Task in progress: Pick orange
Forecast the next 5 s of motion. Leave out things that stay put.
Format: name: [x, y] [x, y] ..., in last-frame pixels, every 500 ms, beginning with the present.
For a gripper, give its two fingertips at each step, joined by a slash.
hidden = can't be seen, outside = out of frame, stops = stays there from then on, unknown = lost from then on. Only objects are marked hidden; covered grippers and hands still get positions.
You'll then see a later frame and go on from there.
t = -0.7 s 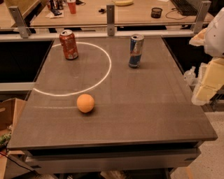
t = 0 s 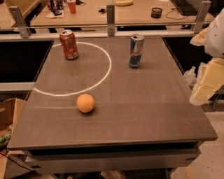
robot gripper: [194, 102]/[191, 42] [178, 107]/[183, 49] [158, 112]/[170, 56] [138, 116]/[156, 63] [127, 121]/[145, 68] [118, 125]/[137, 72] [114, 128]/[134, 74] [105, 130]/[125, 77] [95, 131]/[117, 80] [88, 132]/[110, 83] [84, 129]/[106, 82]

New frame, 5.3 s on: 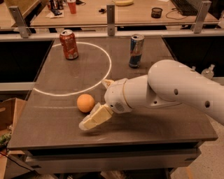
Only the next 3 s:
orange: [86, 103] [86, 103] [86, 103] [87, 100] [86, 100] [85, 91] [84, 79]
robot gripper: [81, 127]/[103, 81] [78, 126]/[99, 81] [75, 121]/[93, 85] [77, 111]/[87, 91] [77, 108]/[85, 94] [75, 98]/[83, 85] [74, 86]/[83, 74]

